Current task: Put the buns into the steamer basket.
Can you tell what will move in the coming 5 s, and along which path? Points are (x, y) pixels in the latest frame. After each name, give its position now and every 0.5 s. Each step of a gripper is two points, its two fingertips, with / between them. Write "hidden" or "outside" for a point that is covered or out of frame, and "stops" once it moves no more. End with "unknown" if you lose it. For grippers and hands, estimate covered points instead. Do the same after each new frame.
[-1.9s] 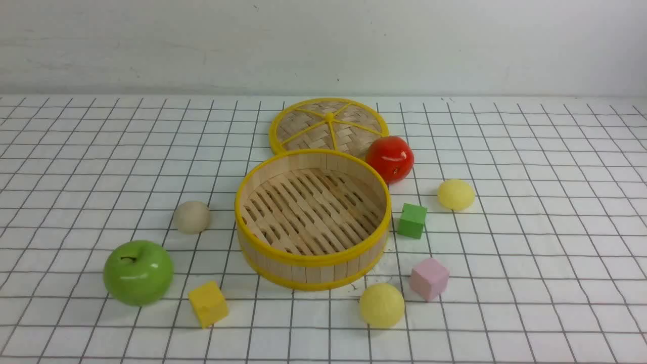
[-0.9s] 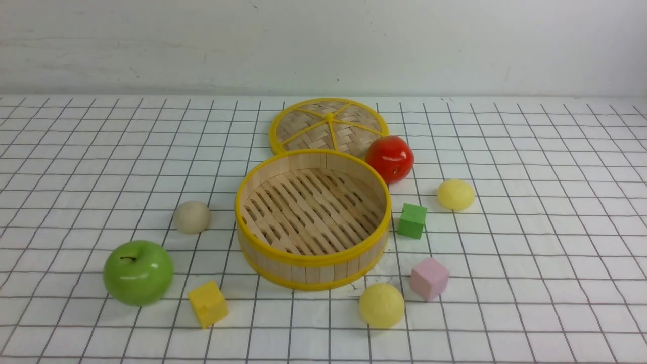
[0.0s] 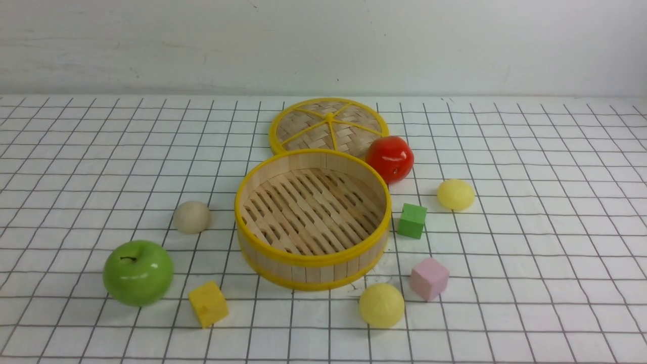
white bun: (192, 217) (192, 217) (192, 217) (192, 217) (192, 217) (191, 219) (192, 195) (264, 176) (263, 205) (259, 214) (259, 214)
robot's left gripper: outside (26, 230)/(51, 219) (140, 206)/(161, 196) (166, 201)/(185, 197) (178, 206)/(195, 201) (177, 214)/(191, 211) (185, 194)/(185, 194) (259, 155)/(259, 155) (255, 200)/(260, 200) (194, 125)/(244, 122) outside

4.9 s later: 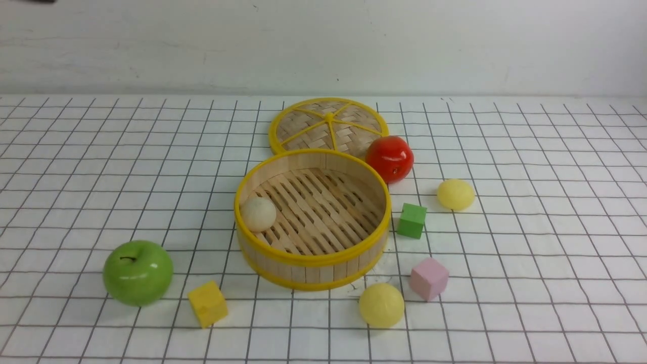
robot's right gripper: outside outside outside outside outside outside outside outside outside outside (439, 271)/(458, 264)

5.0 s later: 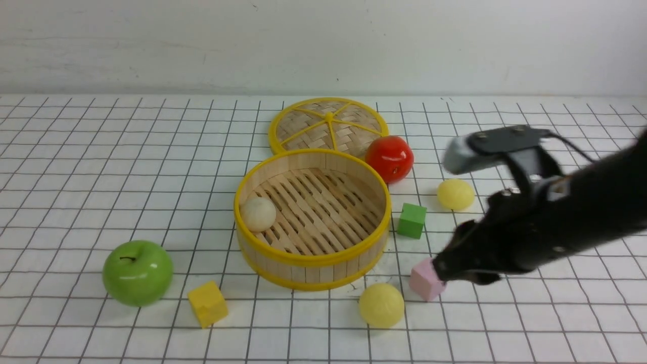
yellow bun: (381, 305) (381, 305) (380, 307) (383, 307) (350, 238) (325, 223) (346, 234) stops
robot's right gripper: (439, 271)/(458, 264) (373, 286)/(390, 274) (372, 302)/(388, 291) (383, 297)/(384, 296) (369, 223)/(370, 223) (326, 208)/(328, 208) (347, 189)/(378, 178) (438, 151)/(476, 152) (451, 161)/(483, 170) (446, 179)/(468, 188) (458, 188)/(459, 188)

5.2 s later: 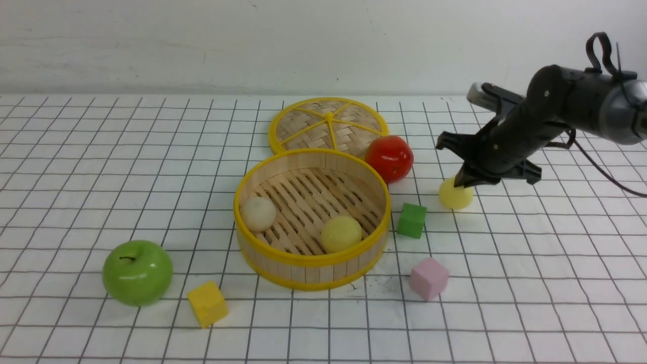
yellow bun: (456, 193) (357, 170) (351, 196) (360, 204) stops
robot's right gripper: (459, 181)/(460, 182) (360, 157)/(361, 157) (350, 162)/(377, 161) (541, 29)/(579, 23) outside outside outside outside outside stops

